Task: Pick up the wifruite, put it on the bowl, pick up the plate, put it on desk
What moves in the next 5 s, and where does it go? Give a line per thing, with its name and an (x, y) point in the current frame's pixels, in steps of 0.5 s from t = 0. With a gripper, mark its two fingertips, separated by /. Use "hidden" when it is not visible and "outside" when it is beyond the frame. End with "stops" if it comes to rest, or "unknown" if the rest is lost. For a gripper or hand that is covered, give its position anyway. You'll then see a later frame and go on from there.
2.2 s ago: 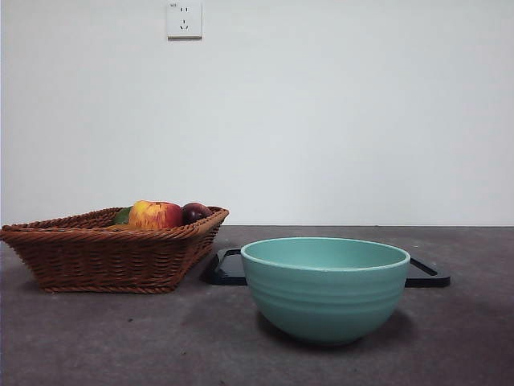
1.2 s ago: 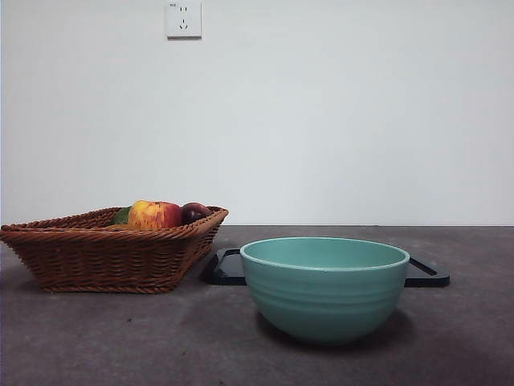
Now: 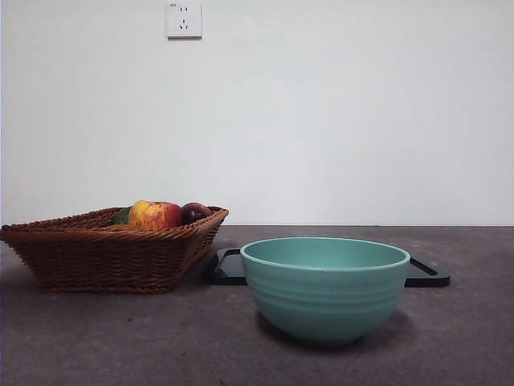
round orange-brown fruit: (120, 245) (120, 245) (120, 245) (120, 245) (120, 245) (119, 244) (155, 164) (257, 143) (320, 219) (335, 287) (336, 291)
left black gripper: outside outside (31, 54)/(68, 0) (69, 146)/(127, 126) (90, 223)/(152, 218) (97, 242)/(146, 239) (133, 163)/(183, 159) (233, 139)/(293, 139) (299, 210)/(361, 213) (315, 273)/(378, 276) (268, 117)/(321, 98)

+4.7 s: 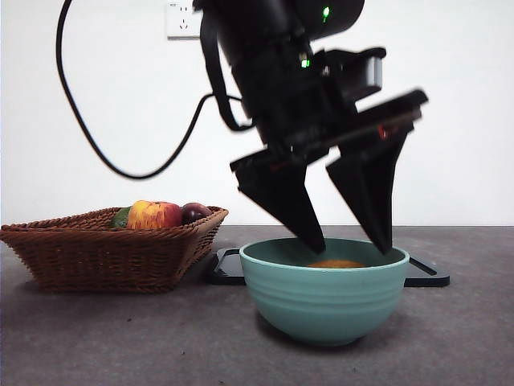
round orange-brown fruit: (336, 291) (336, 291) (336, 291) (336, 291) (336, 291) (336, 291) (336, 291) hidden hidden (315, 244) hidden
teal bowl: (325, 289) (325, 289) (325, 289) (325, 289) (325, 289) (325, 289) (325, 289) (313, 240) (307, 226) (307, 242) (307, 244)
left black gripper: (321, 252)/(386, 253) (244, 61)/(292, 33) (112, 66)/(155, 16) (66, 63)/(99, 3) (67, 60)/(96, 0) stops
right black gripper: outside outside outside outside (434, 84)/(496, 142) (384, 174)/(432, 203) (356, 251)/(380, 255) (348, 221)/(359, 221) (341, 212)/(350, 213) (336, 230)/(348, 230) (347, 138)/(371, 146)

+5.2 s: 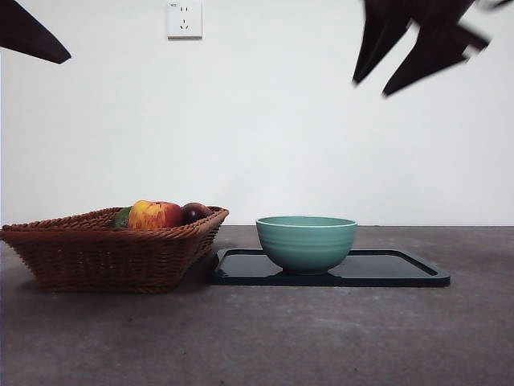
left black gripper: (68, 60)/(97, 0) (68, 60)/(97, 0) (68, 59)/(97, 0) (74, 55)/(101, 0) (139, 41)/(167, 5) (246, 89)/(280, 57) (294, 175)/(327, 166) (300, 211)/(333, 211) (304, 234)/(334, 236) (302, 243)/(331, 246) (305, 215)/(335, 218)

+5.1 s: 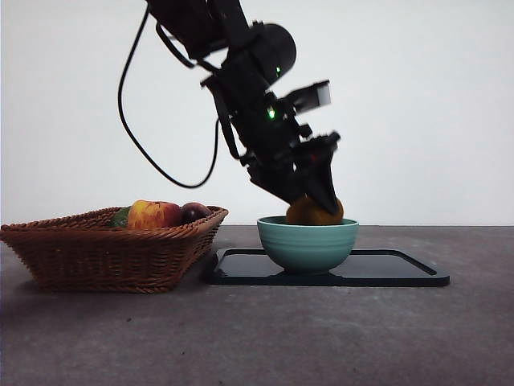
round orange-brown fruit: (315, 215) (231, 3) hidden (103, 176) (115, 235) (117, 240) stops
left black gripper: (306, 210)/(336, 213) (213, 2)/(253, 0) outside (81, 170)/(132, 170) (95, 232)/(140, 235) (93, 206)/(140, 204) (90, 153)/(140, 142) (89, 79)/(131, 32) (80, 61)/(113, 2) stops
right black gripper: outside outside outside outside outside outside outside outside outside (451, 5)/(497, 48) (381, 89)/(424, 112)

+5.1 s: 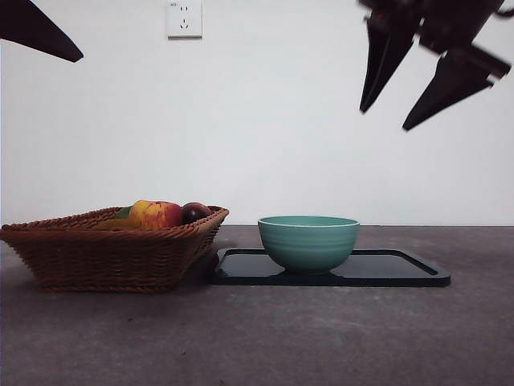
teal bowl: (308, 244) (308, 244) (308, 243) (315, 197) (339, 118) (343, 174) (331, 251) (325, 293) stops
right black gripper: (362, 111)/(405, 129) (336, 203)/(375, 214) (336, 224)/(359, 230) (350, 182)/(357, 183) (379, 97)/(387, 101) (382, 150)/(394, 154) (366, 222)/(387, 226) (359, 231)/(391, 239) (376, 65)/(416, 94) (444, 0)/(475, 56) (447, 7)/(472, 51)

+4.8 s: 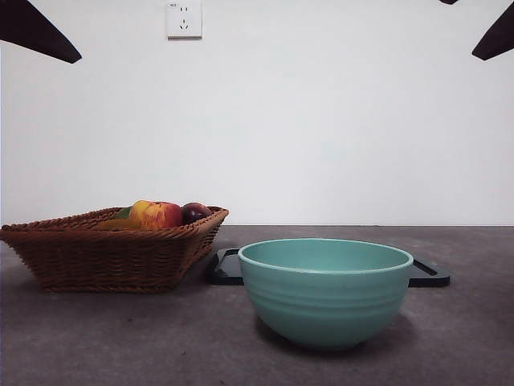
left black gripper: (79, 60)/(110, 0) (85, 48)/(104, 10) (92, 33)/(98, 26) (92, 32)/(98, 25) (91, 14)/(96, 6) outside outside outside outside outside outside
right black gripper: (445, 2)/(475, 56) (451, 16)/(467, 42) (453, 25)/(460, 33) stops

